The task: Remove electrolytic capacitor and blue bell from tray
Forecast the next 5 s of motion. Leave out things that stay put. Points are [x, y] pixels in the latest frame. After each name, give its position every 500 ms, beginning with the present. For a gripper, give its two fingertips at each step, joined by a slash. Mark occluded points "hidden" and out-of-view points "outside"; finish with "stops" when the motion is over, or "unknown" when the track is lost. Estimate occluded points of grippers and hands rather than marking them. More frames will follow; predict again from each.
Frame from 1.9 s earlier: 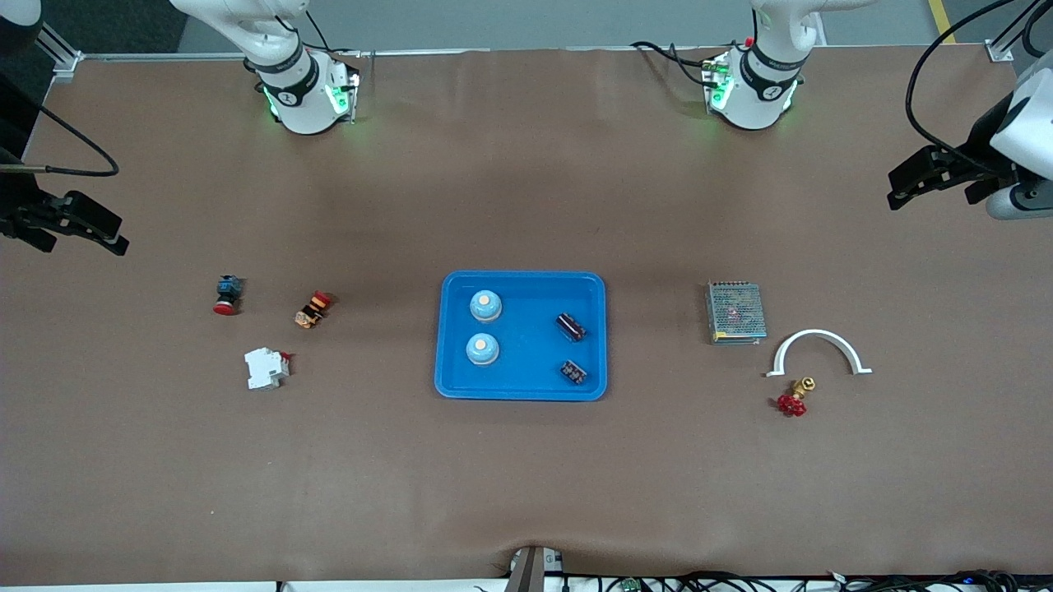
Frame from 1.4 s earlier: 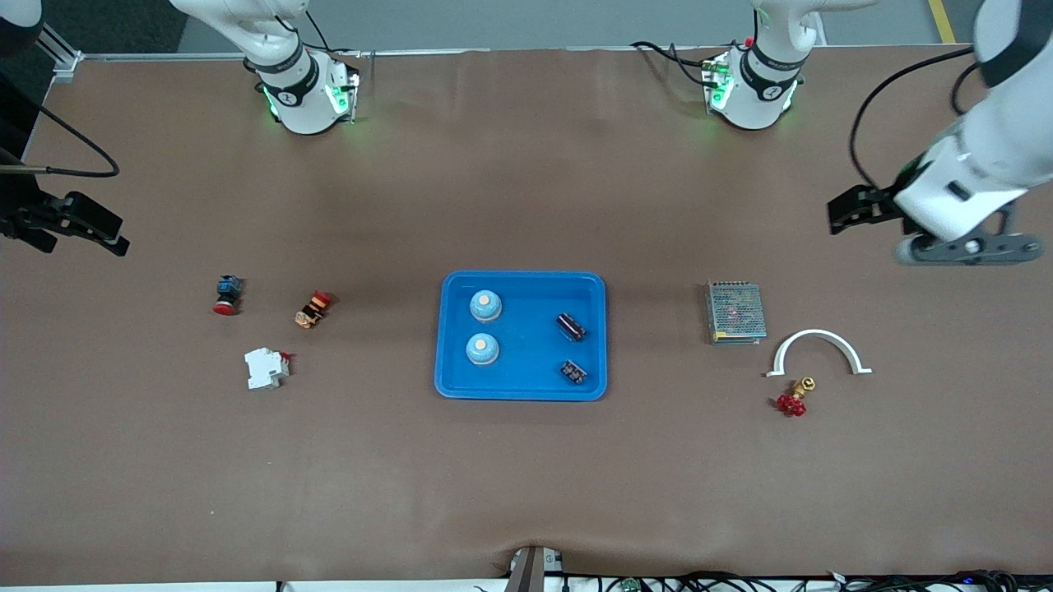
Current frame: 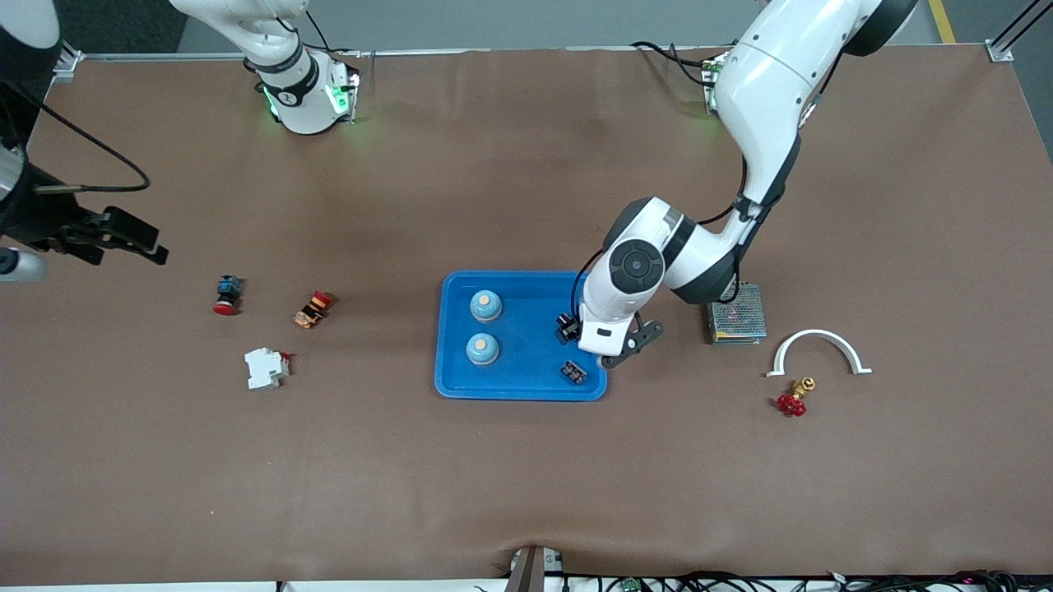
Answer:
dark cylindrical electrolytic capacitor: [571, 326] hidden hidden hidden hidden hidden hidden hidden hidden hidden [777, 317]
robot's left gripper: [568, 336]/[598, 315] [559, 334]/[583, 315] [562, 332]/[572, 324] [606, 343]/[618, 334] [715, 334]/[729, 327] [782, 322]/[795, 314] [794, 315]/[805, 307] [776, 308]/[787, 300] stops
robot's right gripper: [104, 259]/[164, 259] [257, 229]/[314, 239] [411, 247]/[468, 249] [422, 264]/[476, 269] [445, 272]/[496, 275] [461, 298]/[508, 292] [454, 313]/[498, 301] [458, 316]/[500, 303] [464, 315]/[505, 301] stops

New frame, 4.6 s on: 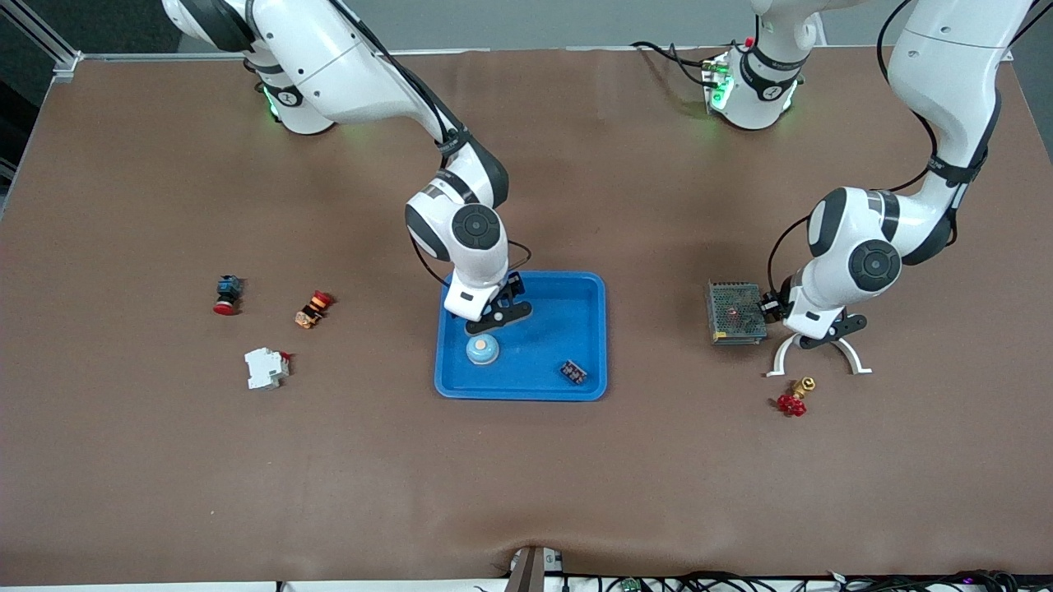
light blue bell: hidden hidden hidden hidden hidden [341, 306] hidden [205, 385] [197, 404] [203, 401] [212, 394]
robot's left gripper: [768, 307]/[780, 302] [768, 312]/[781, 307] [763, 313]/[776, 310] [764, 313]/[777, 311] [764, 314]/[777, 312] [764, 315]/[778, 314] [765, 317]/[779, 316] [767, 324]/[808, 322] [756, 324]/[805, 318] [686, 337]/[731, 320] [600, 355]/[633, 335]
robot's right gripper: [467, 315]/[507, 301] [468, 315]/[507, 301] [470, 316]/[506, 303] [476, 316]/[503, 306] [466, 293]/[496, 282] [354, 304]/[383, 281] [249, 359]/[273, 328] [196, 403]/[214, 370] [190, 425]/[203, 392] [205, 412]/[217, 382] [209, 411]/[221, 379]

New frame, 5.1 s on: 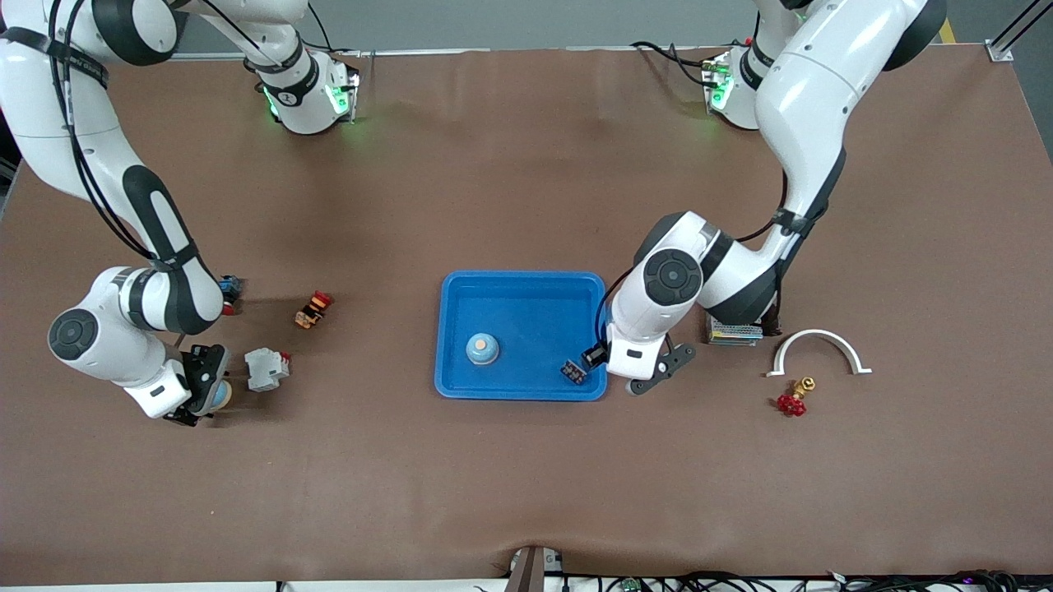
robot's left gripper: [591, 364]/[621, 344] [567, 379]/[591, 359] [560, 378]/[582, 361] [562, 374]/[575, 364] [566, 379]/[579, 371] [591, 382]/[605, 373] [607, 377]/[622, 367] [634, 369]/[650, 360] [686, 374]/[702, 365] [768, 356]/[786, 349] [836, 344]/[855, 339]
robot's right gripper: [207, 414]/[221, 376] [201, 413]/[221, 369] [214, 402]/[248, 362] [280, 383]/[325, 355] [354, 358]/[404, 347] [408, 355]/[456, 355] [449, 353]/[494, 353] [447, 357]/[491, 357] [452, 354]/[496, 352] stops

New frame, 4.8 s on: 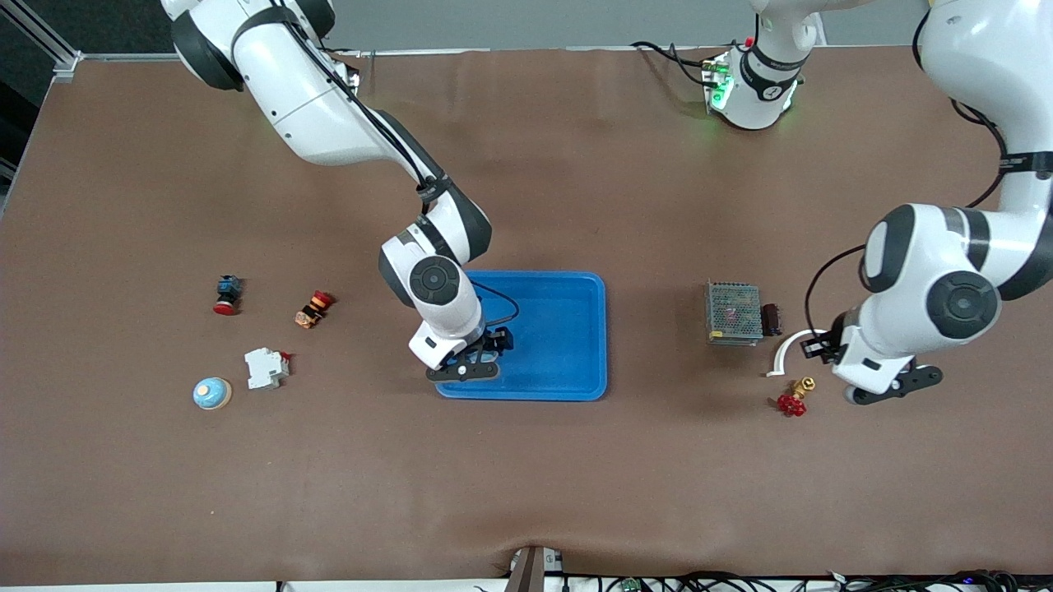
light blue bell: [482, 349] [482, 349] [482, 349] [482, 349] [476, 343] [433, 327] [357, 307] hidden hidden [258, 311] [264, 309]
small black capacitor with markings: hidden hidden hidden hidden [853, 382] [837, 387] [828, 390] stops
robot's left gripper: [811, 348]/[829, 342] [855, 341]/[873, 337] [856, 355]/[873, 351] [850, 367]/[866, 364] [842, 375]/[858, 373] [832, 385]/[848, 382] [824, 397]/[866, 387] [871, 388]/[922, 376] [922, 367]/[983, 355] [931, 322]/[996, 309] [934, 250]/[1008, 237]
robot's right gripper: [456, 355]/[498, 352] [456, 355]/[499, 352] [457, 357]/[499, 353] [465, 358]/[493, 355] [461, 351]/[491, 349] [422, 333]/[454, 324] [305, 334]/[338, 314] [225, 346]/[253, 322] [228, 337]/[252, 314] [249, 326]/[271, 305] [256, 322]/[277, 300]

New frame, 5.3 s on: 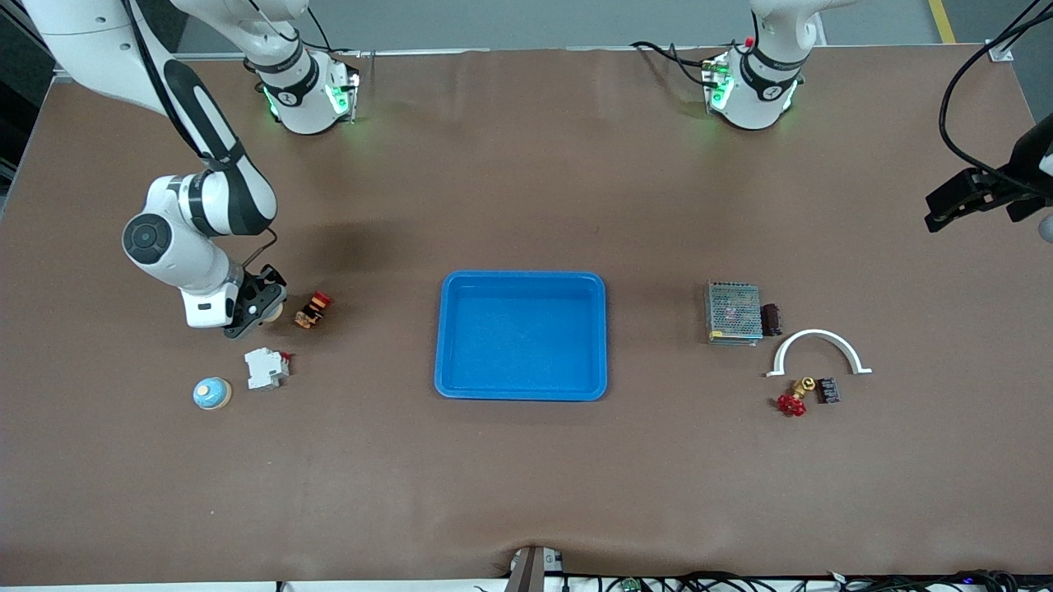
robot's left gripper: [932, 226]/[1007, 216] [932, 200]/[1005, 191] [933, 192]/[1007, 183] [933, 192]/[1007, 183] [933, 192]/[1007, 183] [927, 194]/[1000, 185] [901, 192]/[973, 185] [897, 203]/[968, 197] stops
robot's right gripper: [258, 320]/[279, 299] [262, 321]/[283, 300] [265, 321]/[285, 300] [261, 323]/[286, 298] [254, 329]/[285, 298] [243, 336]/[280, 305] [219, 336]/[268, 309] [129, 330]/[192, 309] [43, 299]/[117, 290] [51, 257]/[123, 255] [66, 235]/[135, 234]

